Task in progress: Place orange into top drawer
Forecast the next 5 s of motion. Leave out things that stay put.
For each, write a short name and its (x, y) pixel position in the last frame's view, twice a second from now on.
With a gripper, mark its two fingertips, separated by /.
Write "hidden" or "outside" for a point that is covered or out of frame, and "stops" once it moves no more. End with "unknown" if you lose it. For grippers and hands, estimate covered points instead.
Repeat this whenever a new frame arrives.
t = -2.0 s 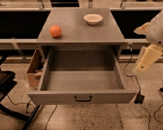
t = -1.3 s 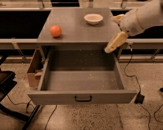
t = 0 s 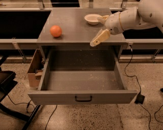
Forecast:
orange: (56, 31) (56, 31) (56, 31) (56, 31) (56, 31) (55, 31) (54, 31) (53, 30) (53, 28) (55, 23) (61, 11)
robot gripper: (92, 45)/(98, 19) (82, 42)/(88, 20) (72, 40)/(78, 21) (66, 39)/(73, 21) (61, 39)/(68, 21) (56, 38)/(63, 22) (54, 36)/(59, 24) (52, 35)/(55, 26) (51, 33)/(55, 24) (54, 28)/(57, 18) (60, 18)/(64, 6)

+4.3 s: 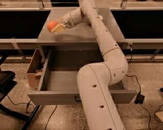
orange: (53, 27) (59, 15) hidden hidden (87, 27) (85, 62) (84, 76) (84, 76) (84, 76) (97, 82) (94, 78)
robot gripper: (52, 32)/(55, 22) (58, 21)/(62, 10) outside outside (83, 33)/(90, 21) (83, 67)/(88, 57) (82, 80)/(87, 72) (82, 80)/(86, 72) (82, 80)/(86, 72) (82, 83)/(92, 69) (83, 78)/(91, 62)

